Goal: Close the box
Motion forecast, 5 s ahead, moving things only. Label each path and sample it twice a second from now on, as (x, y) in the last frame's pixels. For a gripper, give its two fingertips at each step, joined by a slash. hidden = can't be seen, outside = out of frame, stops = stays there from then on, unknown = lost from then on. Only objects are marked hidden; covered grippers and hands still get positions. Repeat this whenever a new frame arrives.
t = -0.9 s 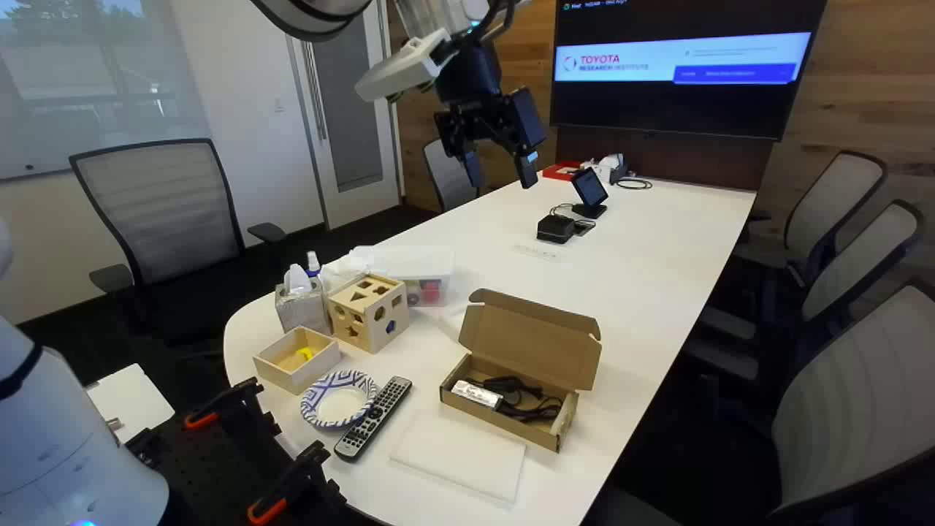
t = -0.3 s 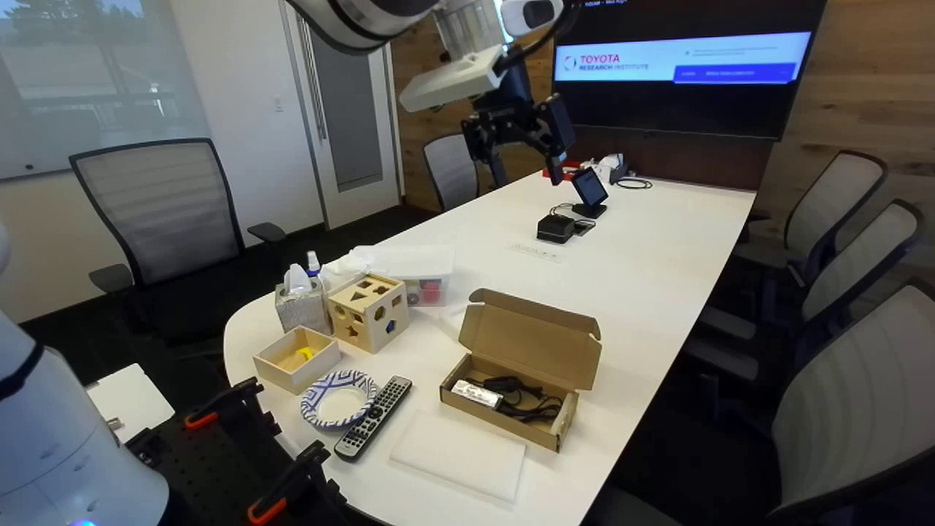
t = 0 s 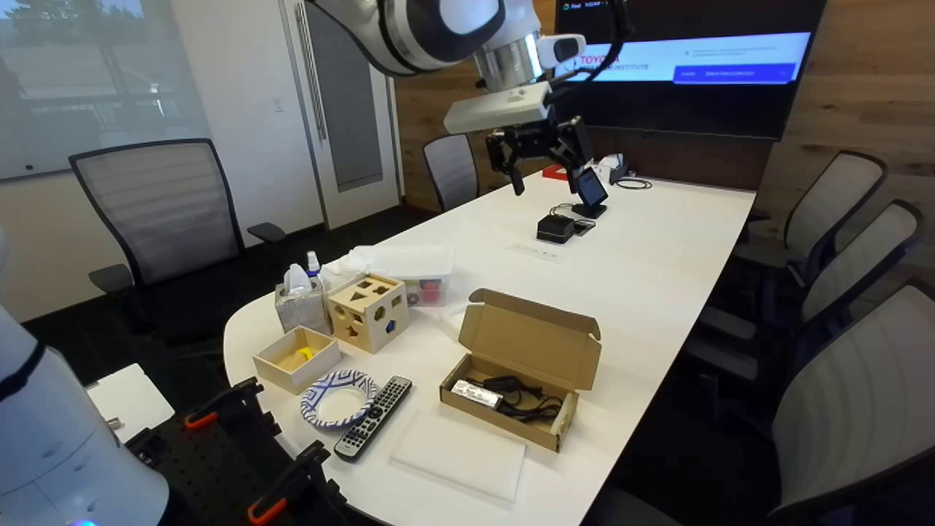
brown cardboard box: (520, 371) (520, 371) (520, 371) (520, 371) (520, 371) (517, 372) (517, 375) (514, 383) (509, 394) (507, 398) (508, 401)
gripper: (574, 190)/(523, 193) (579, 233)/(534, 230) (574, 280)/(534, 271) (564, 304)/(527, 292) (549, 322)/(514, 305) (538, 337)/(504, 318) (540, 335)/(506, 314) (520, 348)/(488, 323) (520, 363)/(488, 338) (520, 375)/(489, 353) (516, 390)/(488, 367)

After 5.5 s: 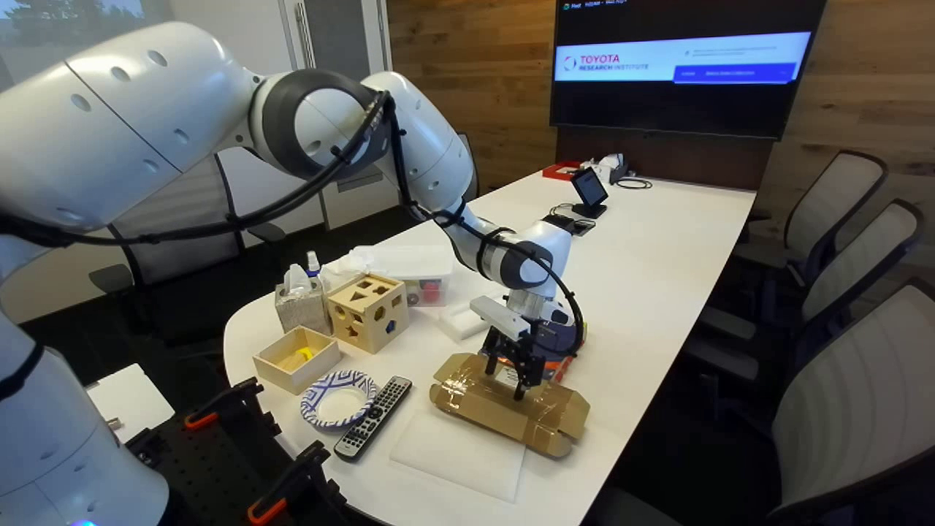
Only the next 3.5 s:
brown cardboard box: (508, 405) (511, 406) (511, 405) (512, 404) (525, 399) stops
gripper: (517, 398)/(490, 375) (520, 402)/(494, 378) (521, 412)/(495, 388) (521, 413)/(495, 389) (538, 405)/(513, 381) (553, 379)/(524, 358) (568, 331)/(533, 314) (575, 302)/(538, 288)

